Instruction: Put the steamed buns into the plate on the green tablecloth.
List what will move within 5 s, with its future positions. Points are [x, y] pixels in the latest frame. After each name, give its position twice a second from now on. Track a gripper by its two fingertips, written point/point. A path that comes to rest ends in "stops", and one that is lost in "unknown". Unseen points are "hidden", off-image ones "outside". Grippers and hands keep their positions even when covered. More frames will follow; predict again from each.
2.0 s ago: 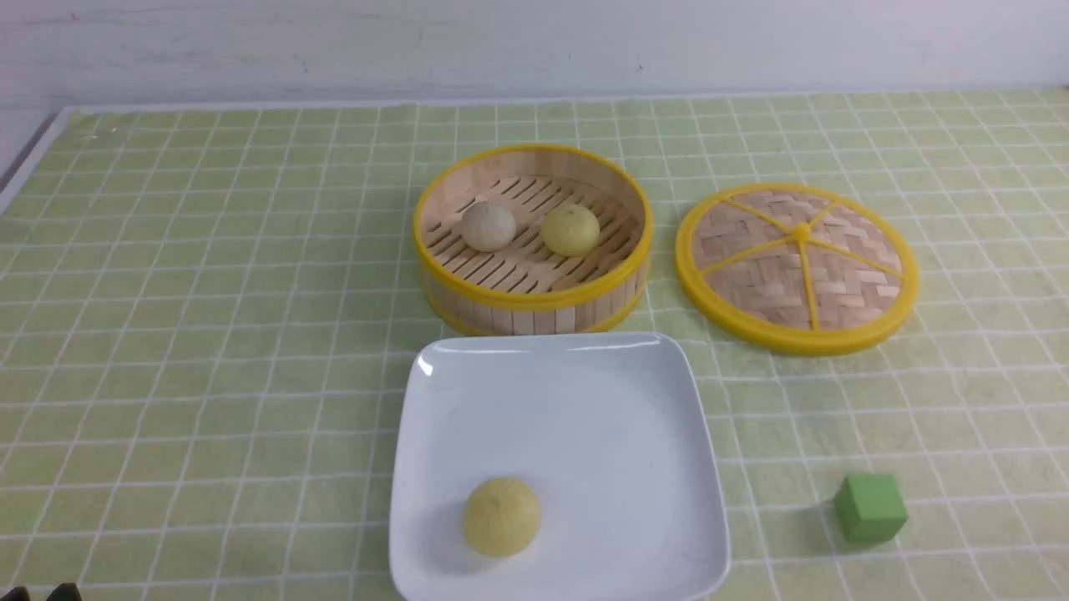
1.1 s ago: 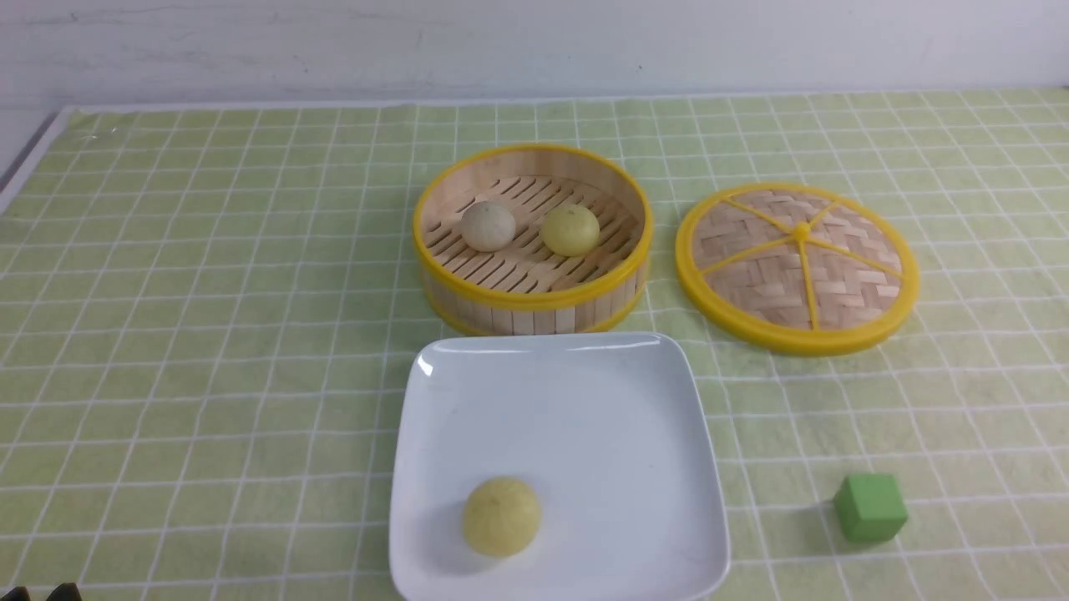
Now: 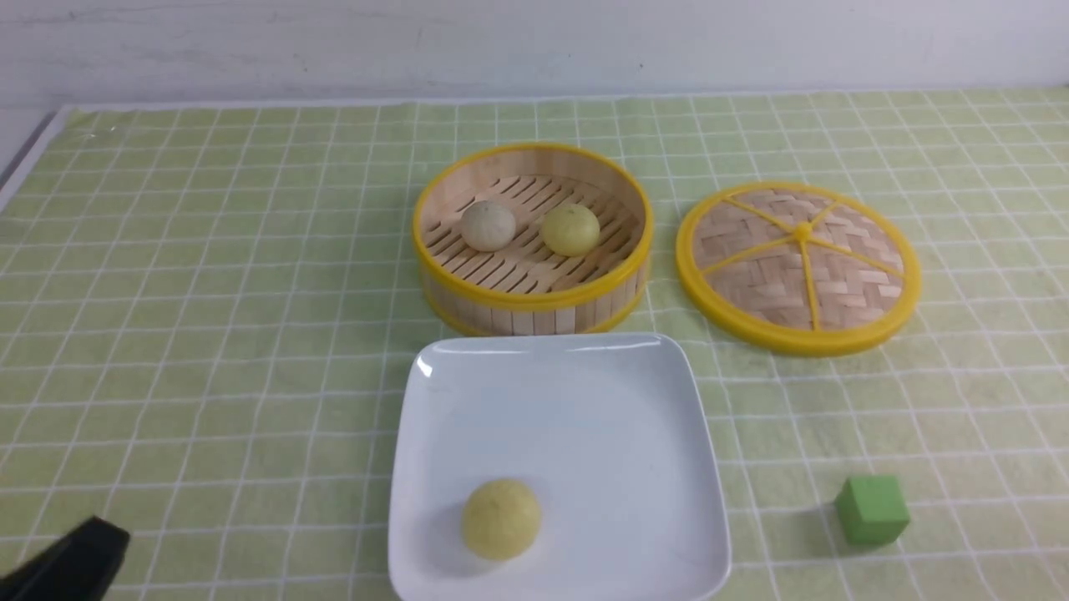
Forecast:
yellow steamed bun: [570, 229] [570, 229] [570, 229] [570, 229] [595, 206] [621, 183] [624, 270] [611, 431] stops
white steamed bun: [488, 225] [488, 225] [488, 225] [488, 225] [488, 225] [488, 225] [488, 225] [488, 225] [488, 225] [488, 225] [472, 181]
robot's left gripper: [105, 556]/[110, 540] outside outside [178, 581]/[204, 571] [173, 575]/[216, 559] [173, 575]/[216, 558] [174, 565]/[217, 548] [175, 557]/[217, 540] [196, 521]/[207, 517] [399, 302]/[401, 301] [473, 218]/[516, 211]
robot's right gripper: outside outside [782, 417]/[796, 415] [584, 233]/[622, 219] [560, 233]/[591, 222] [626, 147]/[628, 146] [598, 419]/[604, 416] [631, 378]/[685, 355] [893, 322]/[893, 322] [1023, 519]/[1023, 519] [1025, 508]/[1027, 506]

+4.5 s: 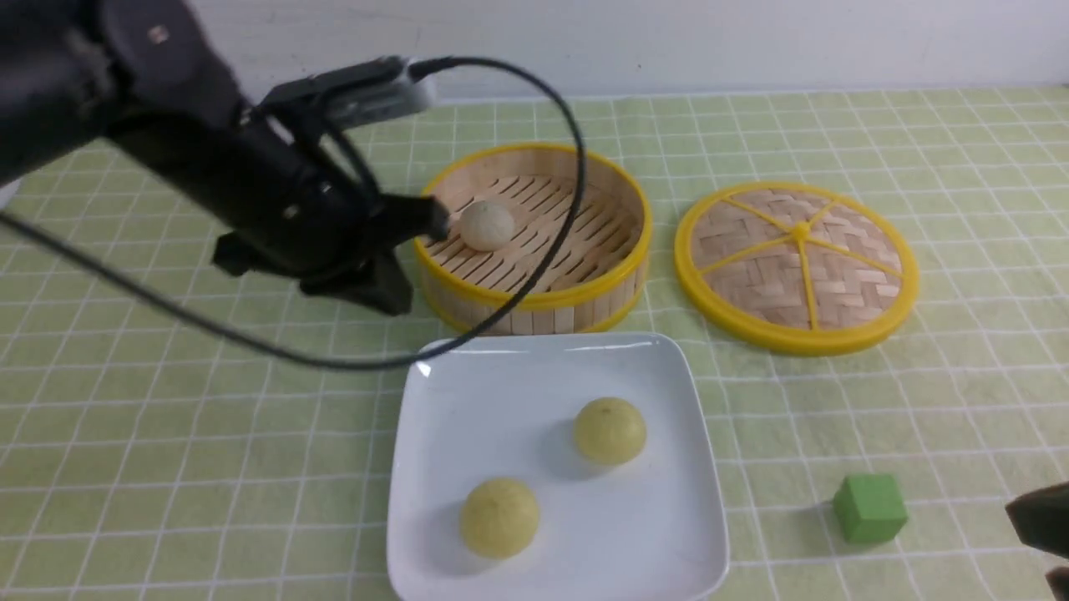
white steamed bun: [488, 225] [472, 181] [457, 137] [441, 94] [451, 393] [477, 423] [488, 432] stops
robot's left gripper: [399, 302]/[401, 301] [473, 218]/[516, 211] [485, 224]/[489, 224] [431, 106]/[435, 106] [455, 408]/[462, 408] [440, 387]/[506, 391] [447, 332]/[506, 334] [473, 335]/[473, 335] [465, 334]/[465, 334] [442, 331]/[443, 332] [300, 275]/[302, 276]
robot's right gripper: [1023, 519]/[1023, 519] [1025, 508]/[1027, 506] [1016, 504]/[1019, 502] [1017, 503]/[1021, 500] [1015, 504]/[1021, 500] outside outside outside outside outside outside

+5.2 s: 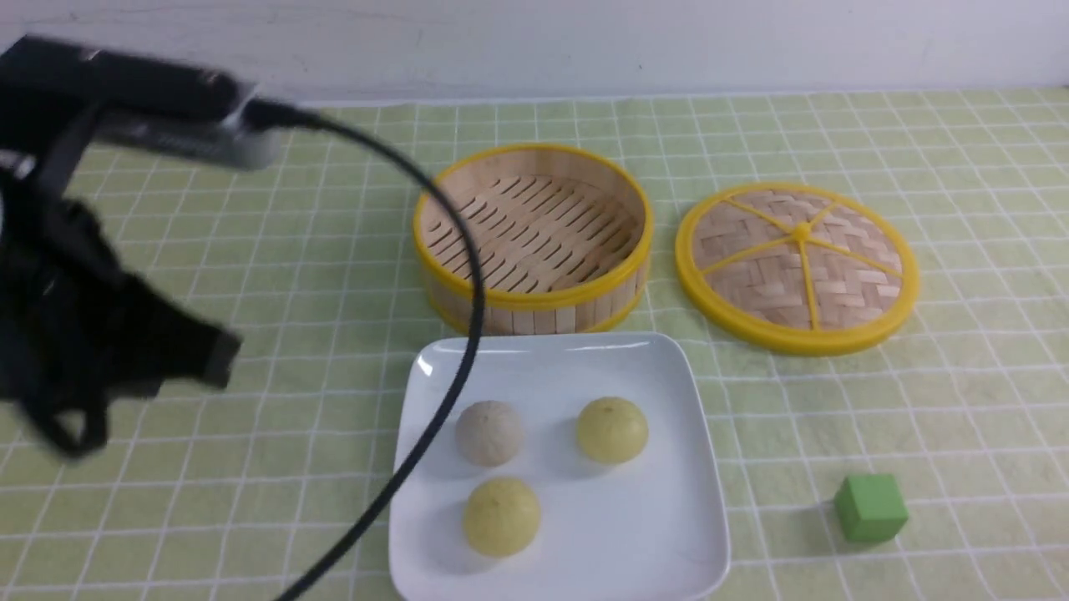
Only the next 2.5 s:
robot's left gripper: [145, 364]/[148, 365] [113, 466]/[116, 465] [95, 552]/[101, 552] outside outside outside

